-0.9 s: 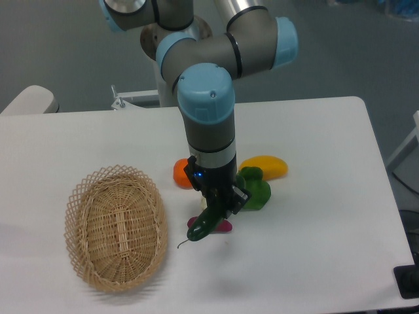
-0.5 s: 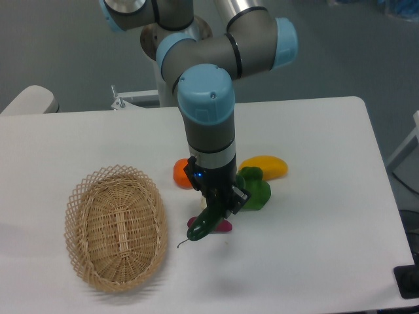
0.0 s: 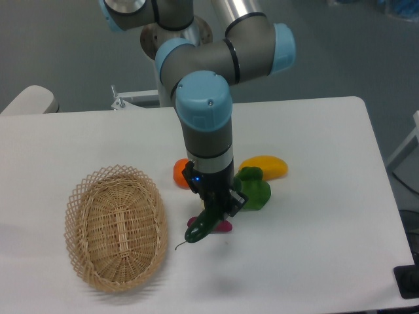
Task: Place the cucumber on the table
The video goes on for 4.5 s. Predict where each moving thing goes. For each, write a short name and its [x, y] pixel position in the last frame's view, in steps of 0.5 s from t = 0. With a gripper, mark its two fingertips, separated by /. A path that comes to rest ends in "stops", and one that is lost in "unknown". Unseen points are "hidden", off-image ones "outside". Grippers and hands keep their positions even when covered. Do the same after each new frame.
dark green cucumber: [213, 213] [211, 222] [219, 242] [226, 258] [232, 264] [232, 265] [232, 264] [233, 265] [233, 266] [233, 270]
gripper: [223, 215]/[213, 209] [219, 224]/[210, 217] [224, 248]/[216, 240] [231, 268]/[225, 259] [238, 270]/[231, 262] [237, 270]/[230, 262] [238, 268]/[230, 260] [241, 272]/[228, 257] [244, 275]/[227, 255] [251, 275]/[224, 248]

